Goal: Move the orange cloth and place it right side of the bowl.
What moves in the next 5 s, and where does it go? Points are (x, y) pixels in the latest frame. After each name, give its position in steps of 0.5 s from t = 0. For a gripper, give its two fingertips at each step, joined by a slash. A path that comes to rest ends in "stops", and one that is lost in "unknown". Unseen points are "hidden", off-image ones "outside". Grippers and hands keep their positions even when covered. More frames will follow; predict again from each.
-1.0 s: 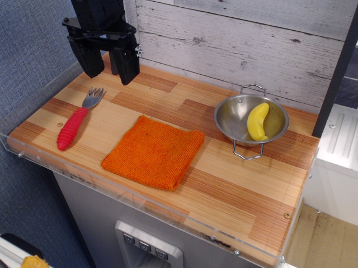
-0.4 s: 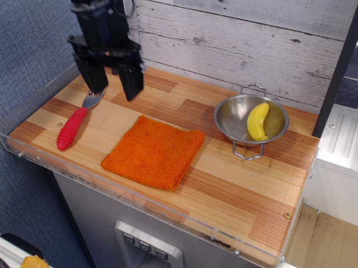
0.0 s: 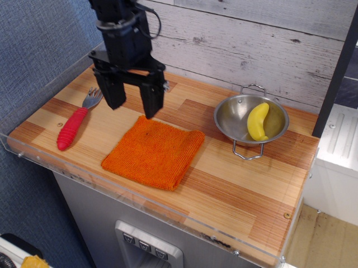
orange cloth: (155, 152) (155, 152) (155, 152) (156, 150) (164, 136) (164, 132) (167, 124) (169, 116) (171, 110) (173, 105) (173, 105)
black robot gripper: (115, 108)/(150, 118) (119, 126)/(155, 136) (118, 137)/(154, 149) (127, 149)/(162, 160) (138, 140)/(172, 150) (139, 136)/(172, 145) (141, 127)/(173, 136) (144, 120)/(175, 129) (147, 114)/(177, 123) (149, 110)/(180, 118) (149, 110)/(180, 117)

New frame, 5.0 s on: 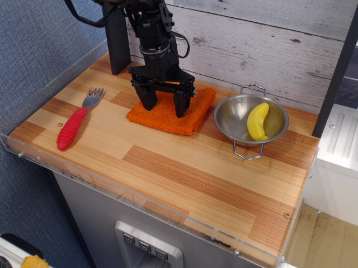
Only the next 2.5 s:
orange cloth: (173, 105) (174, 116) stops
black robot gripper: (149, 110)/(180, 117) (148, 109)/(182, 114) (142, 93)/(175, 97) (136, 73)/(170, 77) (134, 68)/(168, 72) (134, 68)/(168, 72)

